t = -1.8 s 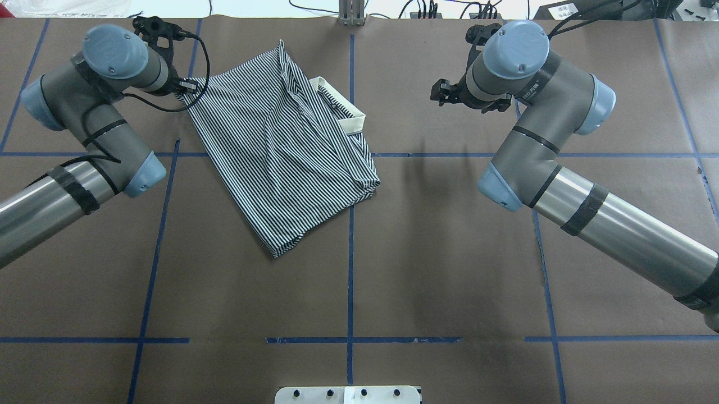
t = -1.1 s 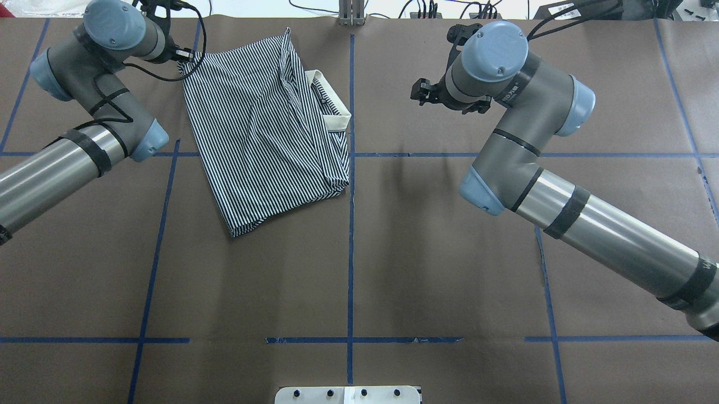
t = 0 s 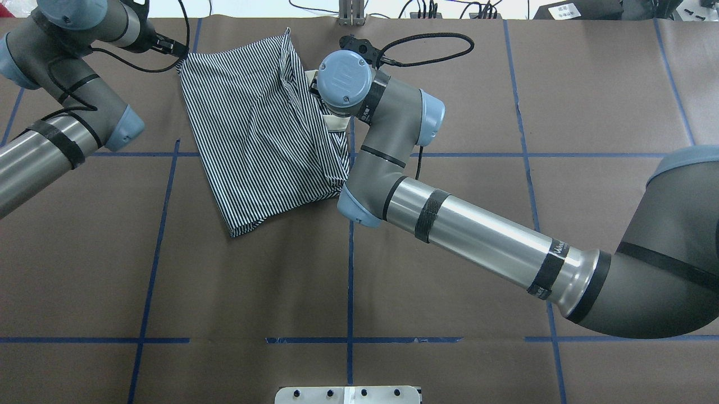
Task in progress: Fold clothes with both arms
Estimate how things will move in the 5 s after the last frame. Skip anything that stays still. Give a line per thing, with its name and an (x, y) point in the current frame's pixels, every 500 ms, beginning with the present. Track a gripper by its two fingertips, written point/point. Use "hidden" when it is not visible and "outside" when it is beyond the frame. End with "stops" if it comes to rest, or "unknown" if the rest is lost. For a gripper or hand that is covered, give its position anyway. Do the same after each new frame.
striped shirt with cream collar: (264, 134) (264, 134) (264, 134) (264, 134) (271, 137) (296, 148) (324, 165) (337, 173) stops
robot's right gripper: (332, 100)/(355, 110) (335, 111)/(358, 121) (334, 114)/(357, 124) (338, 116)/(343, 118) (339, 116)/(341, 117) (373, 146)/(375, 147) (414, 183)/(416, 184) (409, 193)/(434, 198) (384, 226)/(427, 220) (372, 258)/(406, 243) (380, 255)/(395, 246)

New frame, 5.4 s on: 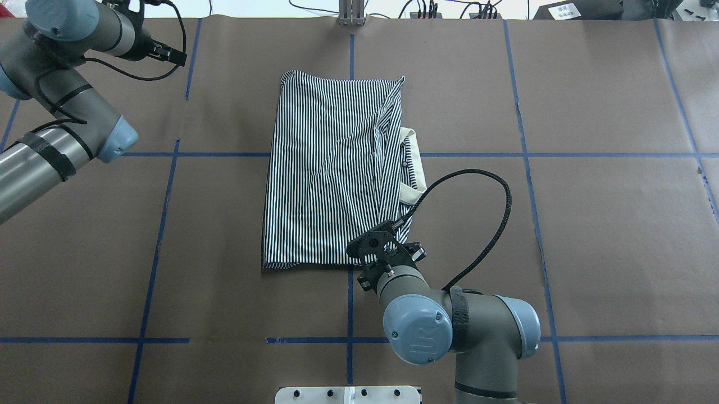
robot's right gripper: (383, 253)/(390, 249) (386, 247)/(387, 247) (420, 250)/(421, 250) (429, 263)/(432, 263) (407, 258)/(444, 252) (394, 209)/(437, 202) (375, 164)/(416, 158) (375, 162)/(414, 155) (387, 167)/(425, 158) (419, 158)/(456, 145) (456, 152)/(494, 136)

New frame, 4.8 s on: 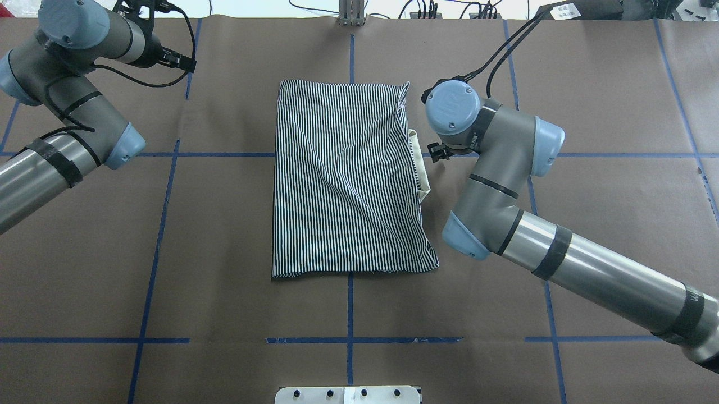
robot's left gripper: (156, 54)/(192, 67) (168, 63)/(204, 73) (200, 128)/(235, 126) (241, 221)/(277, 210) (273, 260)/(299, 250) (276, 267)/(300, 258) (272, 268)/(296, 260) (272, 269)/(295, 261) (276, 268)/(295, 262) (286, 265)/(287, 265) (288, 264)/(289, 264)
robot's right gripper: (448, 154)/(485, 138) (445, 155)/(487, 143) (433, 163)/(477, 170) (426, 165)/(466, 182) (425, 166)/(464, 184) (424, 169)/(463, 186) (423, 171)/(462, 188) (421, 173)/(461, 190) (423, 174)/(463, 191) (421, 177)/(461, 194) (403, 210)/(439, 231)

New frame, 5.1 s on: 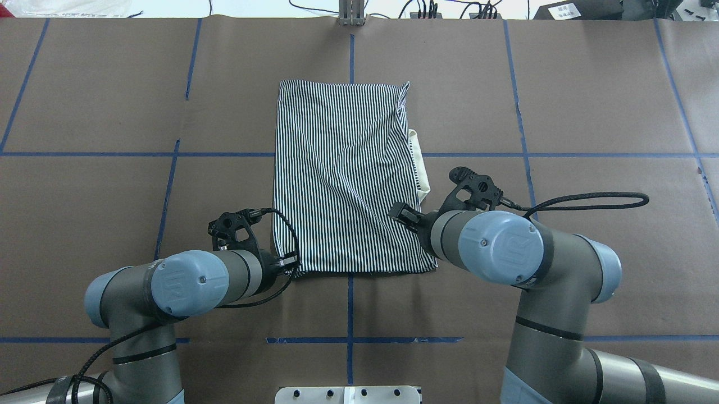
striped shirt with cream collar: (348, 180) (348, 180) (348, 180) (348, 180) (348, 180) (348, 180) (348, 180) (348, 180) (348, 180) (346, 195) (344, 212)
robot's left gripper: (288, 264)/(289, 264) (288, 263)/(289, 263) (289, 263)/(290, 262) (290, 263)/(291, 262) (290, 263)/(291, 262) (290, 263)/(291, 262) (289, 263)/(290, 262) (289, 263)/(290, 262) (290, 263)/(291, 262) (292, 264)/(293, 264) (269, 283)/(271, 282)
robot's right gripper: (400, 217)/(435, 238) (391, 248)/(421, 268) (385, 250)/(415, 270) (388, 250)/(417, 268) (388, 251)/(416, 268) (386, 250)/(414, 268) (388, 250)/(410, 264) (394, 254)/(404, 260) (399, 255)/(400, 255) (397, 252)/(398, 253) (418, 260)/(420, 261)

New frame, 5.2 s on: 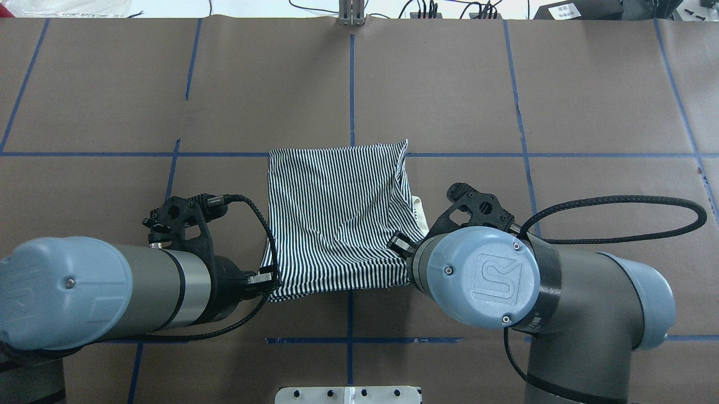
striped shirt with cream collar: (343, 220) (342, 211) (342, 202) (342, 198) (342, 196) (342, 196) (342, 196) (342, 196) (342, 194) stops
robot's left gripper: (265, 279)/(267, 279) (268, 210)/(270, 210) (265, 158)/(266, 158) (270, 152)/(271, 152) (268, 155)/(269, 155) (256, 151)/(280, 150) (240, 143)/(280, 144) (239, 144)/(279, 145) (239, 144)/(279, 144) (239, 146)/(279, 147) (244, 147)/(284, 148)
robot's right gripper: (419, 260)/(420, 261) (399, 211)/(400, 211) (377, 155)/(378, 155) (375, 146)/(376, 147) (379, 150)/(380, 150) (364, 145)/(377, 152) (336, 168)/(375, 175) (343, 176)/(383, 176) (363, 146)/(401, 146) (378, 92)/(417, 95) (384, 75)/(425, 78)

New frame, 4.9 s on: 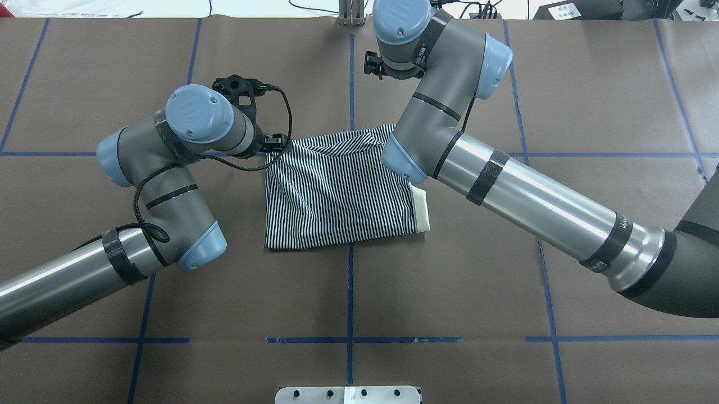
robot's left gripper: (243, 148)/(282, 149) (244, 145)/(283, 147) (228, 130)/(266, 134) (213, 100)/(252, 108) (212, 97)/(251, 106) (212, 98)/(251, 106) (212, 98)/(251, 106) (212, 98)/(250, 106) (165, 86)/(204, 100) (9, 49)/(46, 76) outside
robot's right gripper: (383, 75)/(424, 78) (390, 78)/(431, 81) (393, 81)/(434, 84) (380, 113)/(423, 116) (372, 194)/(416, 197) (376, 217)/(419, 218) (381, 217)/(422, 219) (378, 193)/(421, 195) (446, 122)/(494, 119) (626, 93)/(673, 76) outside

